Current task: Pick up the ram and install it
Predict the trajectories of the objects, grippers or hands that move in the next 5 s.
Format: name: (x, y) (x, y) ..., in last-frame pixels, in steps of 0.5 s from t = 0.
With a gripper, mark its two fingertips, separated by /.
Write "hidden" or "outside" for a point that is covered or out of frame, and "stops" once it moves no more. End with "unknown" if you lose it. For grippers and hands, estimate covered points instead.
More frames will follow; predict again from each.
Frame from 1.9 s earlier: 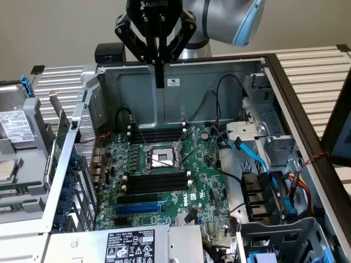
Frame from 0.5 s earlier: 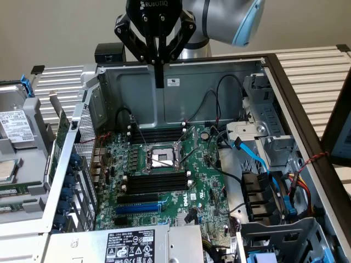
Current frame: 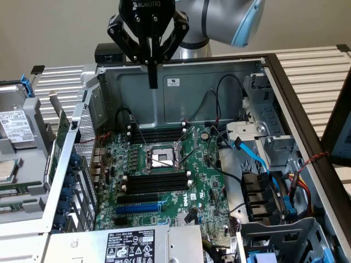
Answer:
black Robotiq gripper: (151, 88)/(156, 88) (141, 89)/(146, 89) (132, 90)/(136, 90) (119, 93)/(124, 93) (108, 98)/(112, 98) (104, 99)/(109, 99) (96, 100)/(100, 100) (82, 101)/(87, 101) (70, 103)/(74, 103) (57, 106)/(62, 105) (45, 109)/(49, 108)

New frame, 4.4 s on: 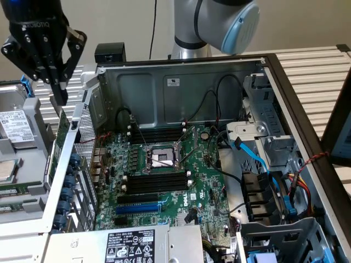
black Robotiq gripper: (60, 105)/(64, 105) (47, 108)/(52, 108) (35, 111)/(40, 111) (23, 114)/(27, 114) (11, 117)/(15, 117) (5, 119)/(8, 119) (1, 121)/(1, 121) outside outside outside outside

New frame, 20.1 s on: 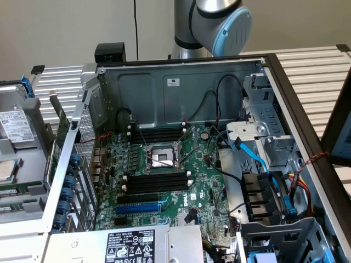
black Robotiq gripper: outside outside outside outside outside outside (0, 184)/(2, 167) (1, 188)/(5, 172) (3, 192)/(8, 176) (4, 197)/(11, 181) (6, 201)/(15, 185)

